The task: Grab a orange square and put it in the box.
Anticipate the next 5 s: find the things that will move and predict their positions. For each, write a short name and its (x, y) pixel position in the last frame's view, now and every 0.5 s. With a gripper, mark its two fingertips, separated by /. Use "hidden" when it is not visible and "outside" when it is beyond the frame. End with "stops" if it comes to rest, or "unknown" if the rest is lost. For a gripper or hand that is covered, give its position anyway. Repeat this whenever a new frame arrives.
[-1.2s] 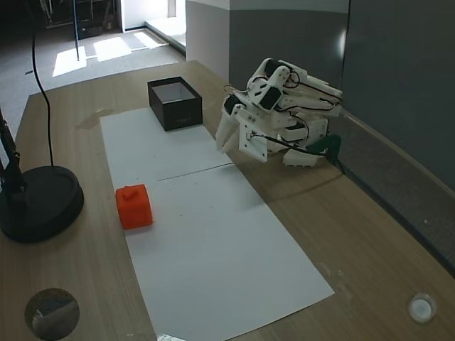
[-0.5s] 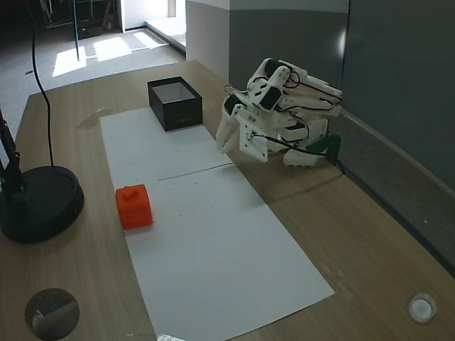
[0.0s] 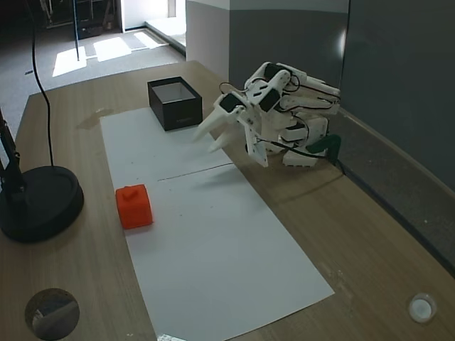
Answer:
orange cube: (134, 207) (134, 207) (134, 207) (134, 207) (134, 207) (134, 207) (137, 205) (128, 151) (144, 67) (170, 67) (176, 93)
white robot gripper: (193, 141)/(210, 151) (165, 147)/(193, 153) (137, 153)/(176, 156) (109, 159)/(159, 158) (112, 190)/(160, 185) (109, 206)/(158, 204) (111, 204)/(154, 207) (114, 151)/(143, 153) (133, 64)/(155, 68) (161, 64)/(179, 68) (162, 82)/(183, 86)

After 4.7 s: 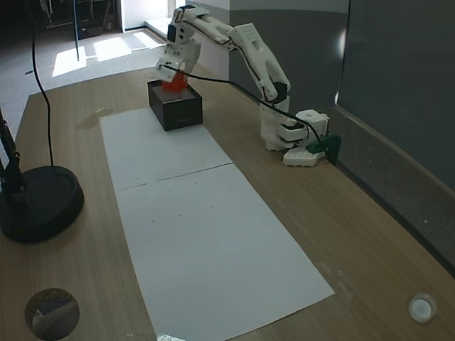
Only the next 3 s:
orange cube: (175, 82) (176, 99) stops
white robot gripper: (166, 80)/(184, 82) (159, 84)/(182, 88) (139, 36)/(155, 43) (185, 41)/(188, 45) (192, 76)/(196, 80) (199, 110)/(203, 114) (205, 145)/(210, 148)

